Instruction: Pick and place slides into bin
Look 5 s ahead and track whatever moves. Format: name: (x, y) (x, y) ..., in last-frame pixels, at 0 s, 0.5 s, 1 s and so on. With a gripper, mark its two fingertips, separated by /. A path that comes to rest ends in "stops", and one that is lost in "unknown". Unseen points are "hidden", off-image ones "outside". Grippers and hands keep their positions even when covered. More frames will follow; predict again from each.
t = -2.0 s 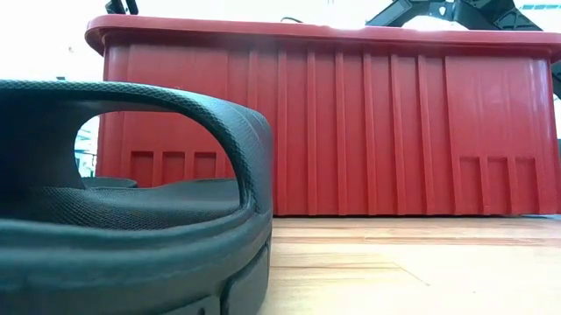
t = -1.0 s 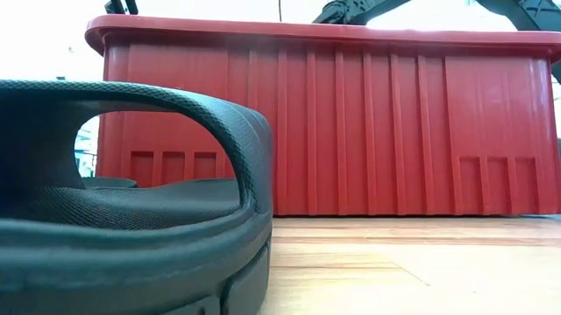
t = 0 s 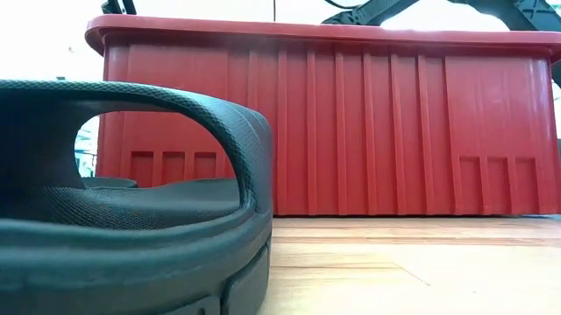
robot's right gripper: (249, 164)/(249, 164) (244, 132)/(244, 132) (244, 128)/(245, 137) (233, 154)/(233, 165) (238, 169)/(238, 170) (257, 162)/(257, 162) (257, 161)/(257, 161) (247, 153)/(245, 158) (248, 154)/(247, 159) (229, 121)/(229, 123) (199, 135)/(199, 135)

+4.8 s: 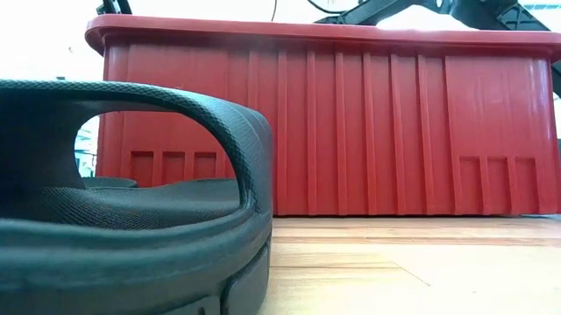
robot's left gripper: outside outside outside outside outside outside outside outside (249, 54)/(251, 43) (245, 125)/(244, 112) (239, 158)/(233, 148)
robot's right gripper: (211, 125)/(211, 125) (206, 170)/(206, 170) (238, 178)/(238, 178) (244, 167)/(244, 167) (265, 5)/(265, 5) outside outside (397, 15)/(397, 15) (410, 9)/(410, 9) (404, 18)/(404, 18) (403, 20)/(403, 20)

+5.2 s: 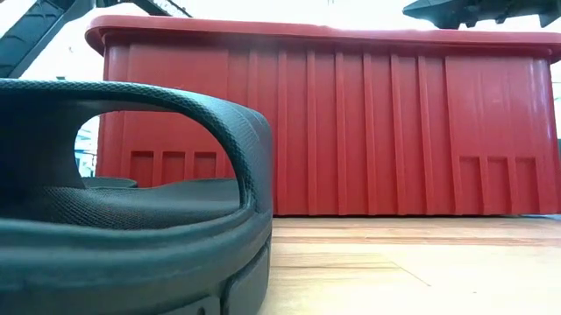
robot's left gripper: (234, 163)/(227, 152) (232, 168)/(227, 161) (230, 166)/(230, 166) (235, 167)/(235, 167) (235, 168)/(235, 165) (230, 171)/(230, 160) (251, 133)/(249, 123) (294, 125)/(294, 115) (290, 166)/(290, 156) (293, 171)/(293, 168) (292, 170)/(292, 169)

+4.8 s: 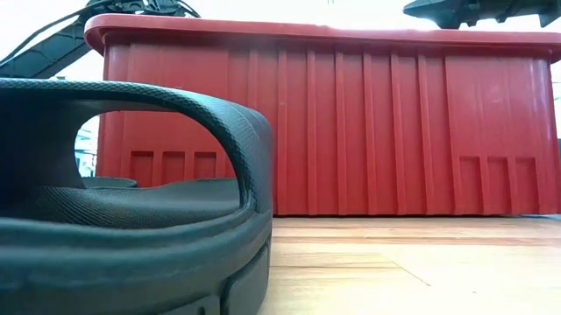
robot's left gripper: (292, 170)/(292, 169) (291, 170)/(291, 169) (293, 164)/(293, 158) (307, 88)/(304, 77) outside outside outside outside outside outside outside
robot's right gripper: (403, 19)/(403, 19) (403, 19)/(403, 19) (403, 19)/(403, 19) (403, 19)/(403, 19) (409, 4)/(409, 4) outside outside outside outside outside outside

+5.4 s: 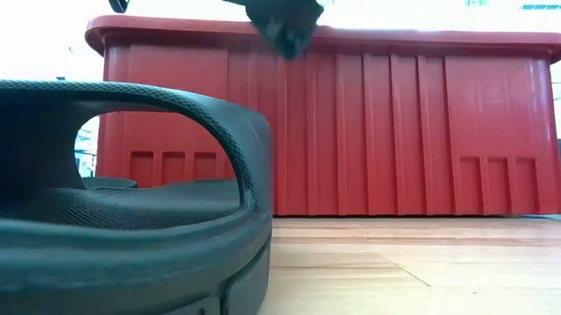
black slide sandal: (127, 201) (127, 201) (127, 200) (127, 207) (135, 208) (193, 106) (254, 33) (297, 20) (340, 8) (375, 10) (405, 21)
robot's right gripper: outside/(191, 48) (192, 93)/(202, 135) (197, 161)/(205, 190) (148, 176)/(164, 205) (143, 172)/(153, 210) (167, 63)/(167, 66) outside outside outside outside (413, 15)/(412, 15)

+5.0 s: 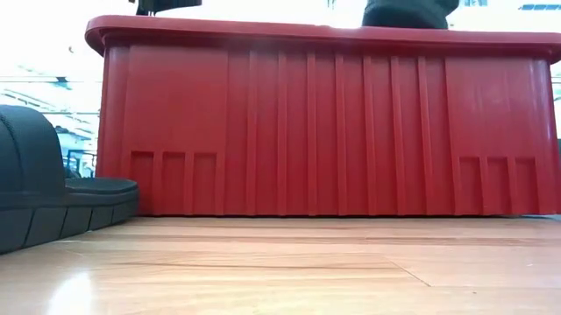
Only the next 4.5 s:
robot's left gripper: outside (209, 14)/(209, 12) (207, 23)/(208, 21) (208, 25)/(208, 24) (210, 13)/(210, 11) stops
robot's right gripper: (413, 15)/(412, 15) (395, 68)/(395, 68) (402, 107)/(402, 107) (421, 111)/(421, 111) (436, 140)/(436, 140) (428, 156)/(428, 156) (416, 162)/(412, 164) (416, 162)/(409, 166) (417, 162)/(408, 166) (413, 155)/(404, 157)

